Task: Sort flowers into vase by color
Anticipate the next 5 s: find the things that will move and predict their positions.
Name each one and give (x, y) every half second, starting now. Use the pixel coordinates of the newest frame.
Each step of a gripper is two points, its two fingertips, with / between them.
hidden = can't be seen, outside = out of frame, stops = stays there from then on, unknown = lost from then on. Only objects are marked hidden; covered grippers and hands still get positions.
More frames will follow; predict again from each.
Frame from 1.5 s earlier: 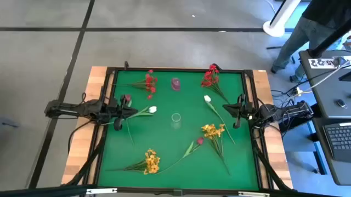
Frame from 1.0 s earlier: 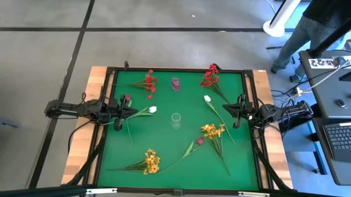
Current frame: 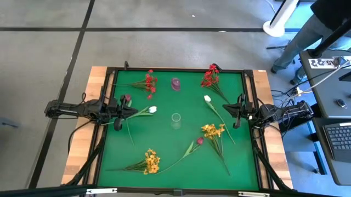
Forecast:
robot's left gripper: (138, 112)/(138, 112) (138, 112)/(138, 112) (138, 112)/(138, 112) (138, 112)/(138, 112) (138, 112)/(138, 112) (138, 112)/(138, 112) (138, 112)/(138, 112) (138, 111)/(138, 111) (132, 96)/(132, 96) (133, 94)/(133, 94) (130, 106)/(130, 106)

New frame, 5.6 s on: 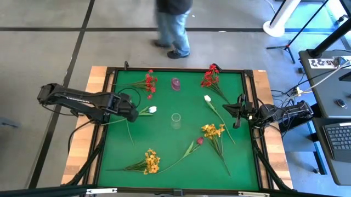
dark pink tulip: (128, 114) (128, 114) (128, 114) (134, 106) (149, 86) (163, 66) (167, 57) (172, 57) (175, 67) (171, 70) (160, 76)
robot's left gripper: (125, 110)/(128, 112) (123, 110)/(129, 113) (124, 113)/(131, 114) (126, 109)/(128, 110) (139, 81)/(139, 81) (165, 65)/(165, 65) (168, 53)/(168, 53) (173, 56)/(173, 56) (175, 61)/(178, 66) (169, 65)/(174, 73) (158, 64)/(165, 72)

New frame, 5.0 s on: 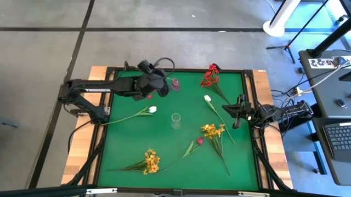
red flower bunch: (144, 84) (144, 84) (144, 84) (144, 84) (144, 84) (145, 84) (143, 79) (135, 55) (128, 31) (143, 39) (175, 67)
robot's left gripper: (158, 64)/(165, 72) (141, 60)/(149, 67) (133, 64)/(140, 71) (128, 75)/(135, 80) (130, 82)/(135, 88) (129, 81)/(133, 87) (132, 86)/(133, 88) (132, 75)/(132, 76) (135, 40)/(135, 40) (161, 62)/(161, 63) (180, 74)/(181, 74)

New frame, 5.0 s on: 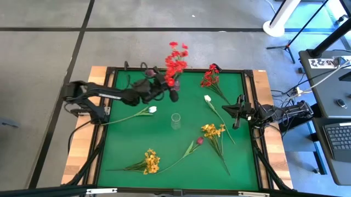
dark pink tulip: (159, 76) (159, 76) (157, 80) (161, 79) (161, 79) (161, 79) (162, 80) (165, 82) (170, 84) (173, 82) (179, 81)
red flower bunch: (175, 67) (176, 63) (178, 65) (178, 65) (179, 64) (168, 51) (146, 39) (155, 52) (161, 58) (166, 57) (170, 57)
robot's left gripper: (180, 74)/(181, 74) (179, 70)/(179, 70) (180, 72)/(180, 72) (179, 70)/(180, 70) (183, 68)/(183, 69) (175, 59)/(176, 59) (148, 46)/(148, 46) (163, 64)/(163, 64) (170, 70)/(170, 70) (172, 69)/(172, 69) (176, 69)/(176, 69)

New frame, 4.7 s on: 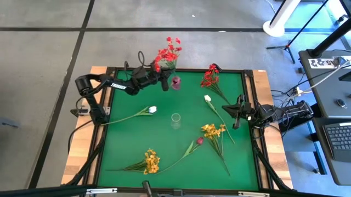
dark pink tulip: (175, 82) (182, 81) (189, 81) (191, 78) stops
robot's left gripper: (175, 69)/(175, 69) (175, 69)/(176, 70) (174, 68)/(174, 68) (173, 74)/(174, 74) (169, 74)/(172, 78) (160, 76)/(164, 82) (166, 99)/(168, 105) (166, 114)/(167, 121) (164, 112)/(165, 119) stops
robot's right gripper: (222, 107)/(222, 107) (222, 107)/(222, 107) (222, 107)/(222, 107) (222, 107)/(222, 107) (222, 107)/(222, 107) (222, 107)/(222, 107) (222, 107)/(222, 107) (225, 105)/(225, 105) (227, 109)/(227, 109) (218, 115)/(221, 111) (214, 112)/(218, 107)

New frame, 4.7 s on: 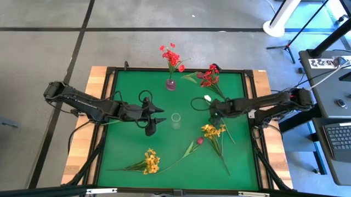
white tulip: (216, 113) (215, 108) (215, 103) (222, 78) (204, 93) (193, 98) (184, 101) (177, 107) (187, 110) (179, 118) (175, 124)
robot's left gripper: (164, 112)/(165, 119) (164, 112)/(165, 119) (164, 112)/(165, 119) (163, 111)/(165, 118) (163, 111)/(165, 118) (163, 111)/(165, 118) (162, 111)/(164, 119) (161, 113)/(163, 121) (150, 124)/(151, 133) (153, 123)/(154, 132) (142, 133)/(143, 141)
robot's right gripper: (212, 115)/(217, 109) (214, 112)/(216, 110) (215, 104)/(215, 104) (221, 82)/(221, 82) (198, 98)/(198, 98) (194, 99)/(194, 99) (180, 104)/(180, 104) (178, 107)/(179, 101) (188, 105)/(191, 92) (187, 106)/(189, 93) (190, 97)/(194, 83)

